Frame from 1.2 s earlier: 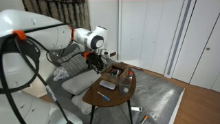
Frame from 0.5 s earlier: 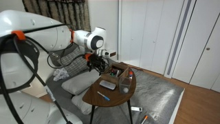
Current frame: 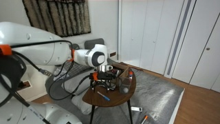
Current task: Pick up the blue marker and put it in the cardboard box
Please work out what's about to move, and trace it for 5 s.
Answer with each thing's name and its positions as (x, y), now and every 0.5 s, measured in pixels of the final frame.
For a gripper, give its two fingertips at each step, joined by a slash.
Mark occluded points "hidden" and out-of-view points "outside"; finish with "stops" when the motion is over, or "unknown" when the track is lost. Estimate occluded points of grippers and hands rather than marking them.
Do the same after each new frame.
blue marker: (104, 96) (104, 96) (104, 96) (104, 96) (104, 96) (104, 96) (104, 96) (105, 96) (115, 81) (122, 67) (121, 66)
gripper: (107, 92)/(95, 92) (109, 93)/(98, 94) (114, 90)/(105, 95) (113, 83)/(106, 90) (110, 89)/(102, 95) (108, 93)/(101, 98) (106, 95)/(104, 97) (106, 96)/(105, 96) (114, 85)/(112, 85) (127, 63)/(126, 64) (120, 62)/(119, 63)

